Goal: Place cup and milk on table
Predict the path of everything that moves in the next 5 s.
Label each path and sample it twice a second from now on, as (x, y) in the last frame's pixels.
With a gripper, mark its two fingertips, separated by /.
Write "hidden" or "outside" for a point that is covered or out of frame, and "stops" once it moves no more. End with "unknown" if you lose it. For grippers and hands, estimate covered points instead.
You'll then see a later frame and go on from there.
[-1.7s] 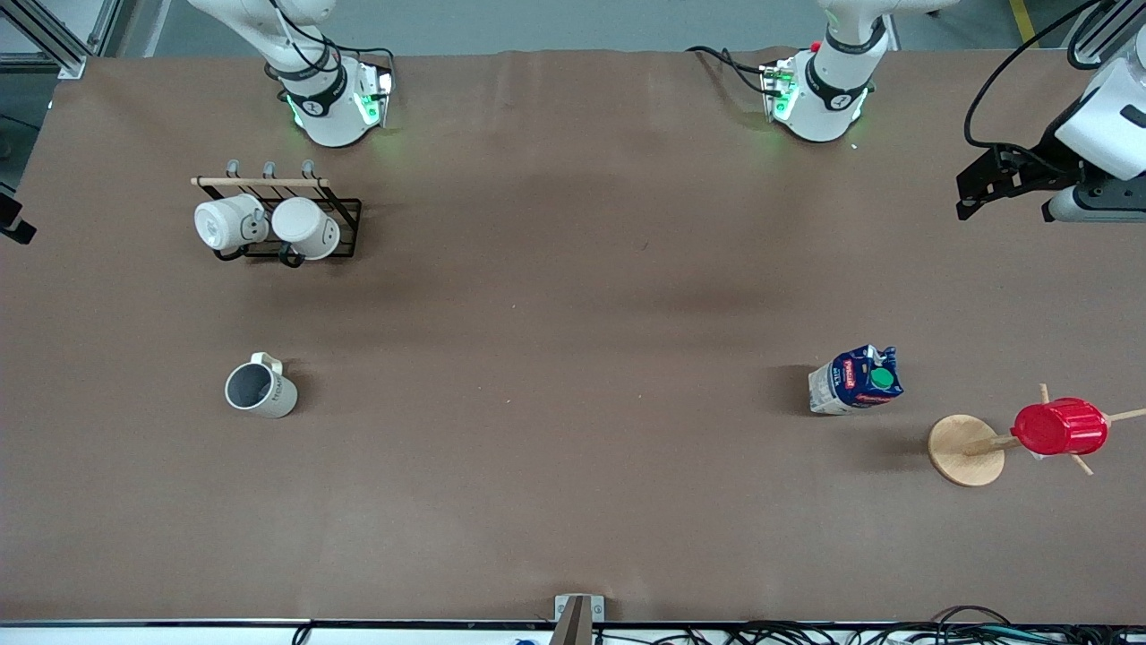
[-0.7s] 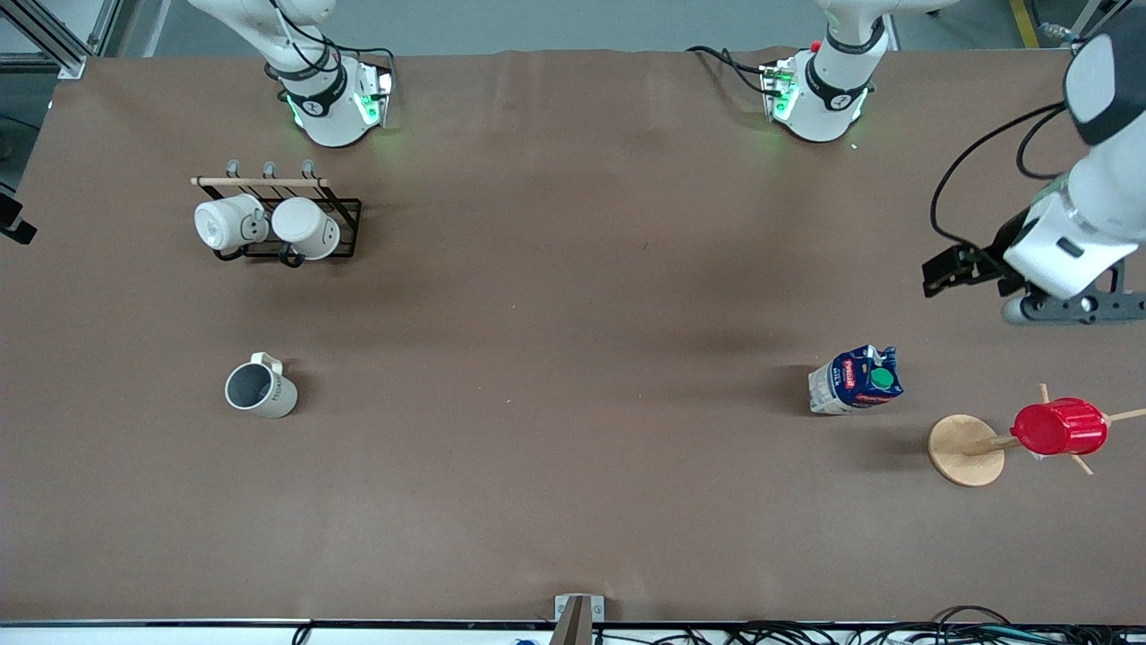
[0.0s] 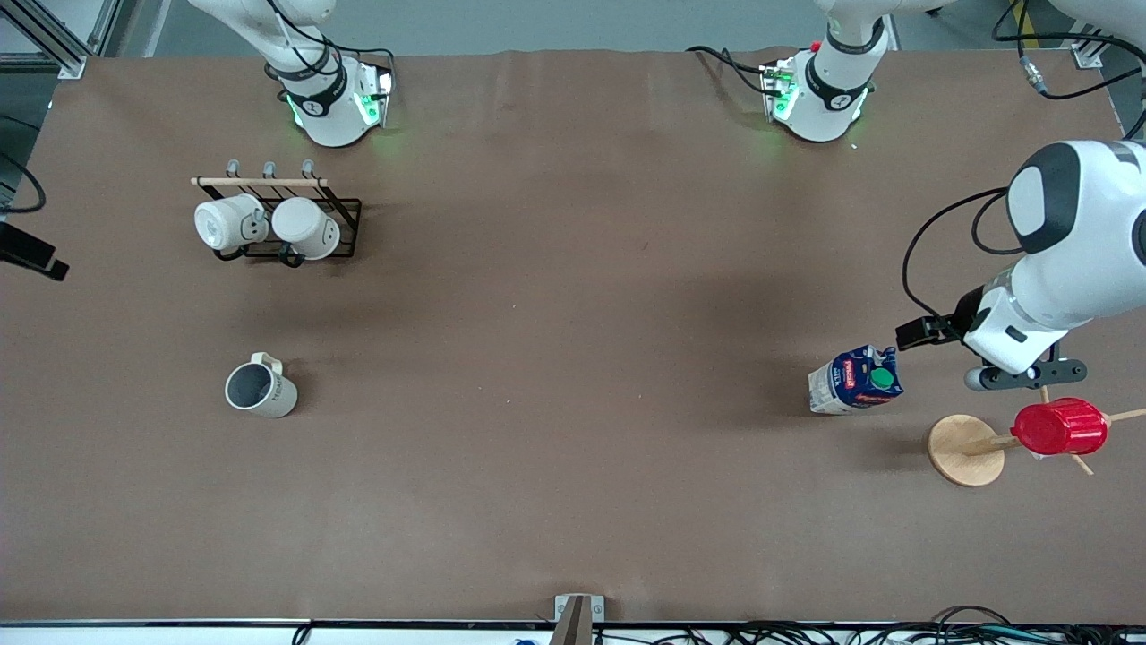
blue and white milk carton: (854, 382) (854, 382) (854, 382) (854, 382) (854, 382) (854, 382) (850, 382) (839, 383) (829, 383) (820, 383) (806, 379)
robot's left gripper: (902, 346)/(959, 340) (874, 366)/(927, 357) (852, 374)/(905, 368) (847, 379)/(899, 372) (852, 380)/(899, 373) (858, 379)/(884, 376) (855, 379)/(877, 377) (844, 378)/(866, 376) (835, 378)/(857, 377) (828, 378)/(851, 377) (807, 374)/(830, 372)
robot's right gripper: outside/(65, 276) (78, 327)/(137, 333) (135, 357)/(186, 363) (172, 366)/(220, 371) (188, 376)/(234, 381) (202, 382)/(245, 386) (214, 386)/(247, 389) (228, 389)/(240, 390) stops

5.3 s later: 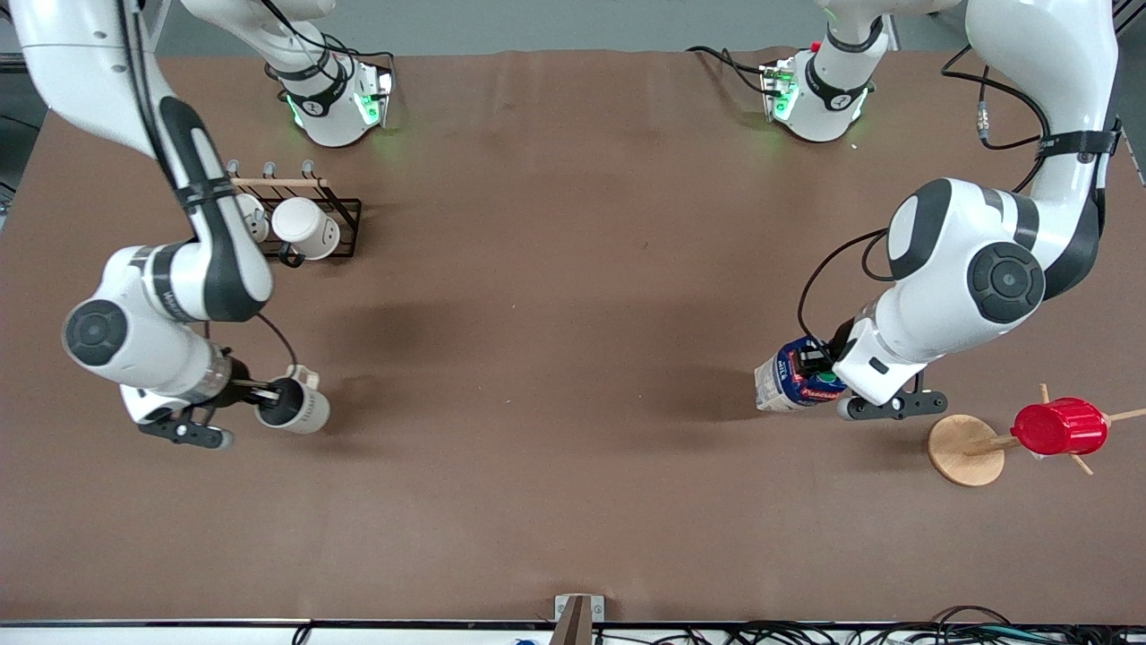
white mug with dark interior: (292, 401) (404, 406) (500, 385) (538, 371) stops
blue and white milk carton: (797, 376) (789, 374) (768, 368) (722, 357) (671, 348) (630, 350) (612, 353) (606, 353) stops
robot's left gripper: (803, 371)/(826, 369) (795, 368)/(819, 366) (775, 363)/(798, 361) (731, 351)/(754, 348) (670, 338)/(693, 335) (622, 343)/(644, 340) (609, 342)/(631, 339) (596, 343)/(617, 339) (587, 346)/(621, 339) (592, 356)/(647, 347) (733, 374)/(798, 362)
robot's right gripper: (268, 401)/(270, 402) (383, 402)/(385, 403) (484, 376)/(486, 377) (530, 358)/(532, 359) (510, 352)/(537, 364) (408, 358)/(457, 380) (238, 367)/(293, 389) (110, 302)/(167, 326) outside/(67, 237) outside/(2, 218) outside/(14, 229)

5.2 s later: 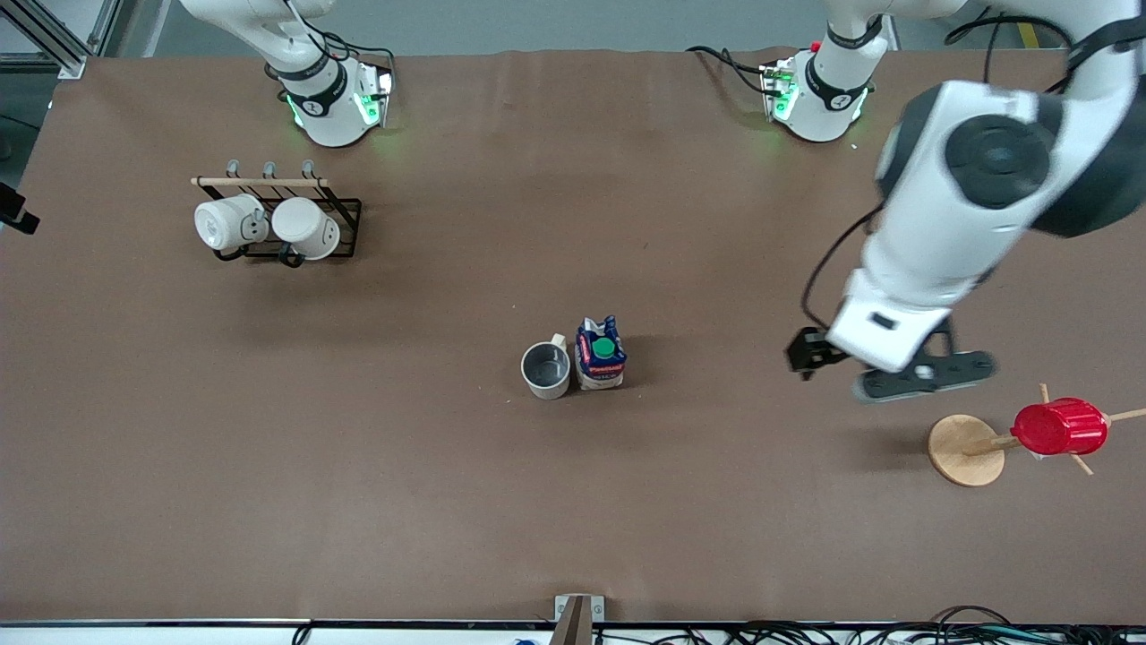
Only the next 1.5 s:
robot's left gripper: (807, 373)/(876, 360) (926, 307)/(1001, 302) (952, 240)/(1031, 242) (962, 207)/(1040, 210)

